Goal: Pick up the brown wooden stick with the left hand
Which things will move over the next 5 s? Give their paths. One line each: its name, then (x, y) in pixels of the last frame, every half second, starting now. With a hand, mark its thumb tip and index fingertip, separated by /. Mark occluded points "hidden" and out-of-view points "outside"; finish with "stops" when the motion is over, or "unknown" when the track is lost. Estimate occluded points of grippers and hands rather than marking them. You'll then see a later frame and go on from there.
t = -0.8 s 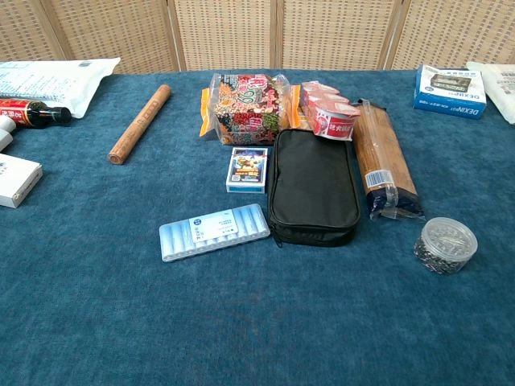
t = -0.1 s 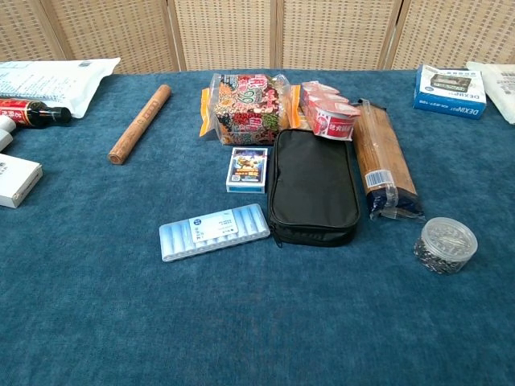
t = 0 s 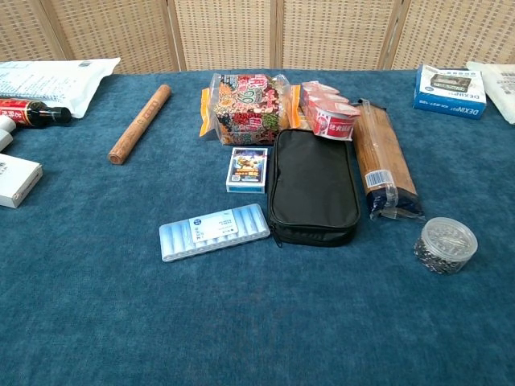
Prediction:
brown wooden stick: (142, 122) (142, 122) (142, 122) (147, 120) (155, 117) (163, 115) (139, 124) (93, 144) (97, 141) (97, 93) (97, 55)
five-fingered robot hand: outside (34, 154)/(78, 76) (98, 157)/(140, 92) (123, 156)/(163, 93) (150, 155)/(185, 93) (169, 151)/(195, 91) (161, 153)/(180, 110) (148, 155)/(152, 125) (154, 147)/(150, 117) (145, 83)/(124, 63) (138, 32)/(103, 19)

